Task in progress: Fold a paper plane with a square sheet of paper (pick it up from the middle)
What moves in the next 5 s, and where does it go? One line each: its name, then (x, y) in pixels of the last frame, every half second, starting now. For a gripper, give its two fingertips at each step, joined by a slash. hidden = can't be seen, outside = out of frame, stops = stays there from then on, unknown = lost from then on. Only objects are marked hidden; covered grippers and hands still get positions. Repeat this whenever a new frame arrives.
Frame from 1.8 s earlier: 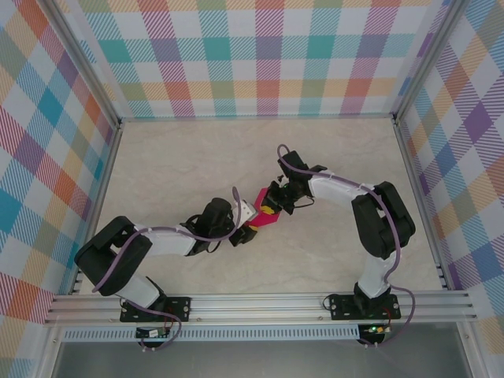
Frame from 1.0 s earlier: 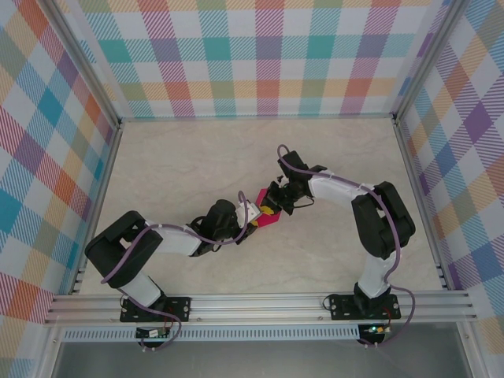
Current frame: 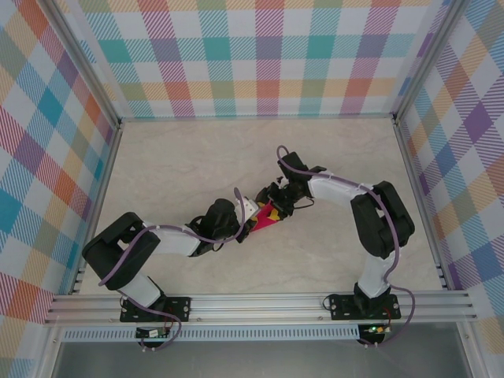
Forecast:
robot's right gripper: (256, 207)/(267, 216) (264, 207)/(275, 216) (263, 208)/(270, 213) (262, 216)/(268, 220) (260, 215)/(266, 220) (261, 215)/(268, 220) stops

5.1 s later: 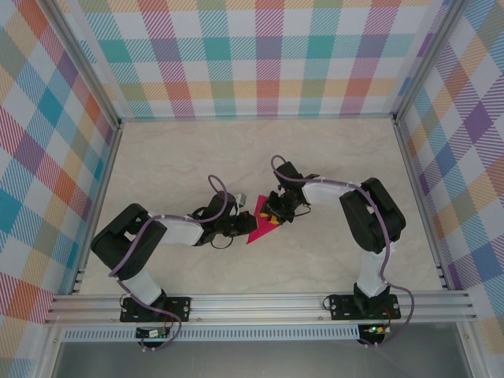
robot's right gripper: (264, 217)/(270, 221) (263, 217)/(270, 221) (263, 217)/(270, 222) (263, 217)/(269, 222) (261, 208)/(268, 213) (260, 214)/(260, 214) (257, 220)/(257, 220) (262, 218)/(262, 218) (283, 194)/(283, 194) (264, 205)/(264, 205) (259, 217)/(259, 217)

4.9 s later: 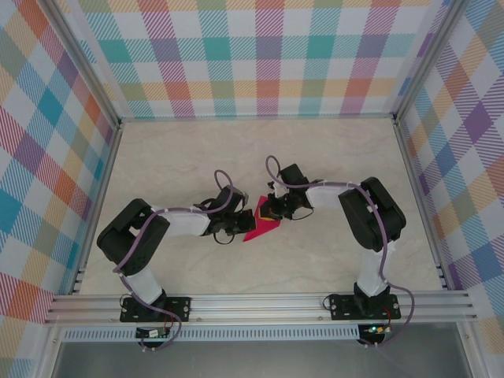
robot's left gripper: (253, 226)/(253, 226) (253, 226)/(253, 226) (253, 226)/(253, 226) (251, 226)/(251, 226) (251, 226)/(251, 226) (251, 217)/(255, 216) (254, 224)/(256, 223) (252, 230)/(253, 229) (250, 230)/(250, 230) (245, 234)/(246, 233) (237, 243)/(238, 242)
robot's right gripper: (260, 217)/(260, 217) (261, 218)/(261, 218) (285, 200)/(285, 200) (274, 197)/(274, 197) (262, 215)/(262, 215) stops

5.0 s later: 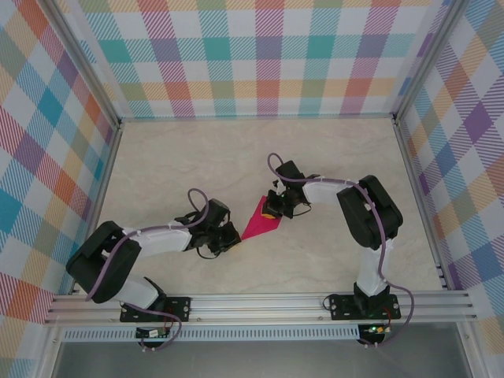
robot's left gripper: (237, 242)/(238, 242) (255, 216)/(256, 216) (257, 225)/(257, 225) (248, 233)/(248, 233) (235, 242)/(235, 242) (250, 225)/(250, 225) (245, 235)/(245, 235) stops
robot's right gripper: (264, 215)/(264, 215) (264, 215)/(264, 215) (264, 216)/(264, 216) (264, 216)/(264, 216) (264, 216)/(264, 216) (264, 216)/(264, 216) (264, 215)/(264, 215) (253, 217)/(253, 217) (251, 227)/(251, 227) (277, 204)/(277, 204) (289, 197)/(289, 197)

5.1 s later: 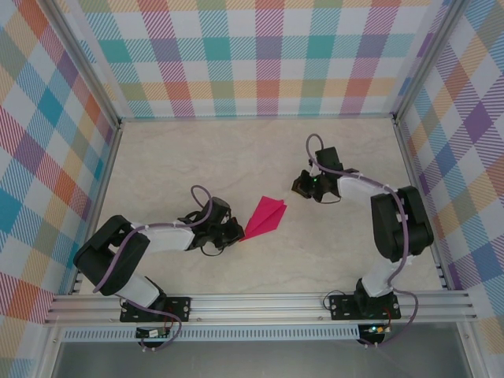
red folded paper: (265, 217) (265, 217) (265, 217) (265, 217) (263, 218) (261, 217) (257, 195) (250, 180) (250, 182) (226, 190) (220, 200)
robot's left gripper: (242, 236)/(243, 236) (249, 217)/(258, 213) (241, 223)/(251, 219) (240, 223)/(250, 219) (237, 224)/(248, 220) (219, 218)/(237, 207) (228, 210)/(241, 196) (241, 190)/(244, 181) (245, 184)/(245, 182) (230, 191)/(230, 191) (210, 193)/(210, 193)
robot's right gripper: (292, 190)/(292, 190) (276, 208)/(286, 215) (264, 208)/(272, 215) (266, 208)/(275, 215) (259, 205)/(265, 210) (258, 213)/(258, 213) (257, 190)/(257, 190) (251, 177)/(251, 177) (251, 180)/(251, 180) (263, 180)/(277, 188) (290, 191)/(313, 201)

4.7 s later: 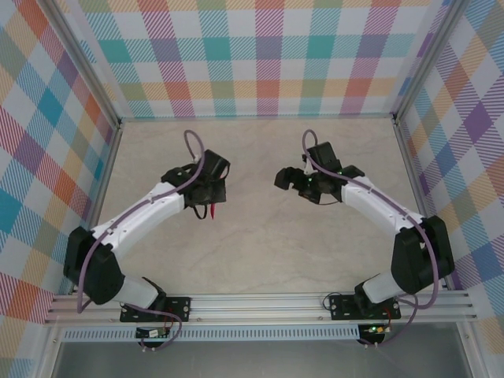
red folded paper: (214, 193) (224, 206) (231, 212) (233, 212) (234, 211) (244, 214) (254, 217) stops
robot's left gripper: (214, 193)/(214, 193) (219, 201)/(224, 203) (210, 198)/(232, 195) (174, 213)/(197, 200) (177, 212)/(200, 198) (184, 215)/(205, 201) (196, 222)/(214, 206) (218, 222)/(231, 209) (237, 230)/(247, 220) (245, 229)/(253, 222) (249, 226)/(253, 222)
robot's right gripper: (277, 184)/(298, 193) (295, 192)/(318, 202) (271, 205)/(289, 211) (221, 220)/(228, 221) (230, 227)/(237, 227) (260, 231)/(268, 229) (254, 220)/(263, 220) (257, 219)/(265, 221) stops

